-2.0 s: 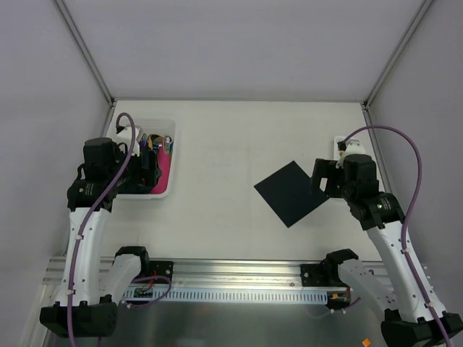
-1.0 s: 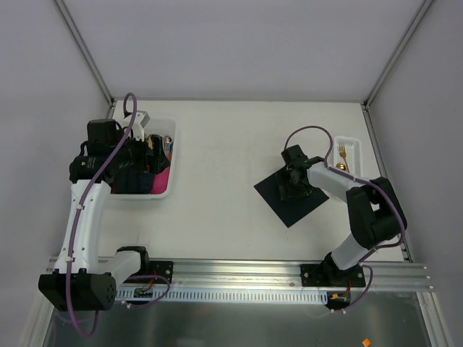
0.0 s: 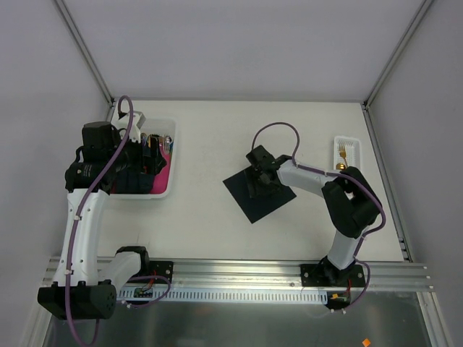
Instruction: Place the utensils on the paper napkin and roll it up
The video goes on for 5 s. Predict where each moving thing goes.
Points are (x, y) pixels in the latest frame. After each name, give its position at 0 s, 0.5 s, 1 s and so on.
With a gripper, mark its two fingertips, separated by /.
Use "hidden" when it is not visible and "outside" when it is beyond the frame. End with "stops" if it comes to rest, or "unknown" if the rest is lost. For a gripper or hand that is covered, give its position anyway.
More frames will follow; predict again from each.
gold spoon: (347, 183) (347, 183) (347, 183) (347, 183) (347, 183) (347, 183) (347, 183) (347, 183) (349, 183) (345, 181) (345, 159)
robot's right gripper: (254, 197)/(269, 194) (252, 200)/(266, 196) (253, 205)/(265, 197) (248, 189)/(264, 183) (271, 176)/(287, 177) (349, 160)/(357, 163) (350, 166)/(354, 167) (346, 174)/(351, 175) (345, 180)/(348, 181) (348, 180)/(348, 180) (344, 149)/(344, 149)

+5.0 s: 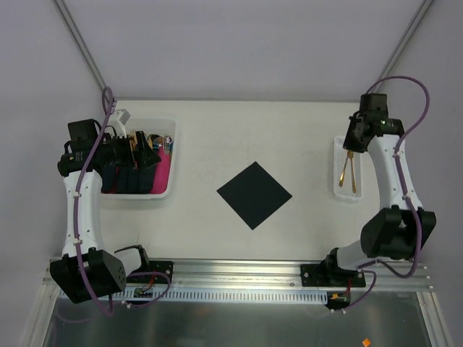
gold spoon: (346, 159) (260, 190) (250, 184) stops
robot's left gripper: (140, 157)/(160, 157) (134, 158)/(156, 155) (130, 160)/(153, 154) (129, 160)/(152, 155) (130, 161)/(153, 155) (130, 161)/(153, 155) (130, 161)/(153, 155) (136, 157)/(158, 155) (141, 160)/(161, 158) stops
robot's right gripper: (349, 149)/(349, 149) (263, 181)/(263, 181) (250, 175)/(250, 175) (254, 177)/(254, 177) (253, 176)/(253, 176) (253, 178)/(254, 178) (255, 169)/(260, 170) (360, 141)/(368, 145) (351, 159)/(358, 162) (351, 162)/(358, 163) (349, 164)/(355, 166)

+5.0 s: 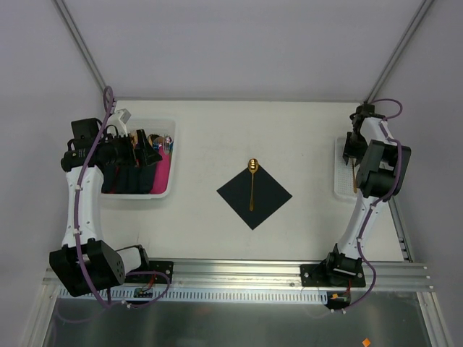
gold fork: (353, 167) (351, 163) (353, 155) (327, 156) (276, 178) (258, 185) (256, 184) stops
robot's left gripper: (141, 157)/(161, 156) (141, 155)/(161, 154) (140, 155)/(160, 154) (137, 155)/(158, 152) (136, 156)/(157, 152) (136, 157)/(157, 152) (136, 157)/(157, 151) (136, 157)/(157, 152) (138, 152)/(159, 154) (214, 187)/(217, 197) (247, 224)/(246, 229)
robot's right gripper: (349, 164)/(355, 165) (351, 164)/(351, 164) (352, 159)/(352, 159) (308, 141)/(308, 141) (262, 180)/(262, 180) (258, 178)/(258, 178) (256, 180)/(256, 180) (254, 180)/(256, 180) (251, 171)/(255, 172) (298, 164)/(304, 167) (307, 182)/(313, 185)

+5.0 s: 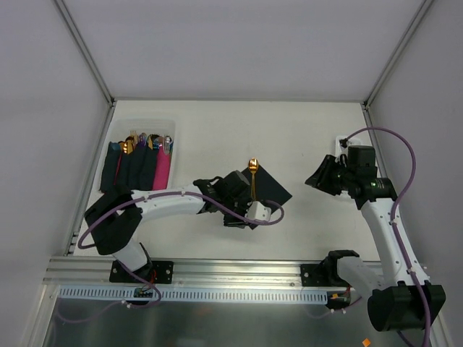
robot's left gripper: (246, 222)/(245, 227) (256, 227)/(255, 231) (256, 227)/(254, 231) (255, 229)/(255, 229) (255, 235)/(255, 235) (259, 215)/(259, 216) (258, 204)/(258, 204) (258, 201)/(257, 201) (256, 199)/(256, 199) (256, 198)/(256, 199) (253, 193)/(254, 198)
robot's right gripper: (307, 182)/(313, 185) (305, 184)/(311, 187) (307, 183)/(313, 186) (309, 183)/(314, 186) (308, 186)/(312, 188) (305, 189)/(308, 190) (298, 196)/(300, 197) (281, 202)/(281, 202) (270, 203)/(270, 203) (260, 207)/(260, 207) (260, 209)/(260, 209)

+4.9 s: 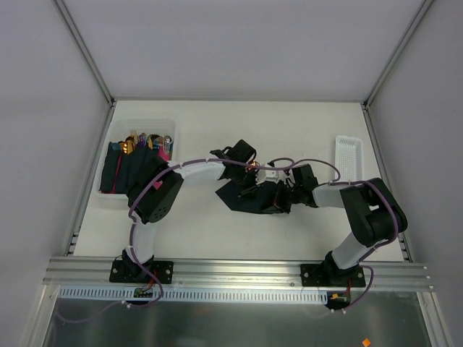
robot's left gripper: (254, 195)/(255, 198) (248, 187)/(249, 192) (250, 209)/(251, 210) (242, 204)/(244, 204) (239, 200)/(240, 200) (250, 199)/(251, 199) (255, 200)/(256, 200) (252, 197)/(253, 196) stops
robot's right gripper: (260, 209)/(260, 209) (259, 209)/(259, 209) (259, 209)/(259, 209) (258, 208)/(258, 208) (258, 208)/(258, 208) (263, 204)/(263, 204) (264, 203)/(264, 203) (267, 195)/(270, 197) (288, 183)/(296, 190) (290, 184)/(294, 187) (291, 184)/(291, 184)

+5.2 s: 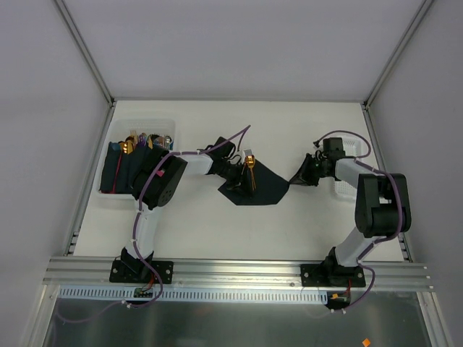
dark paper napkin: (254, 184) (249, 182) (245, 183) (242, 182) (240, 182) (240, 183) (243, 183) stops
robot's right gripper: (290, 182)/(290, 182) (274, 169)/(274, 169) (252, 166)/(252, 166) (244, 171)/(244, 171) (245, 175)/(245, 175) (246, 173)/(246, 173) (256, 177)/(268, 189) (258, 181)/(270, 191) (258, 187)/(270, 193) (265, 193)/(268, 194) (267, 194)/(267, 194)

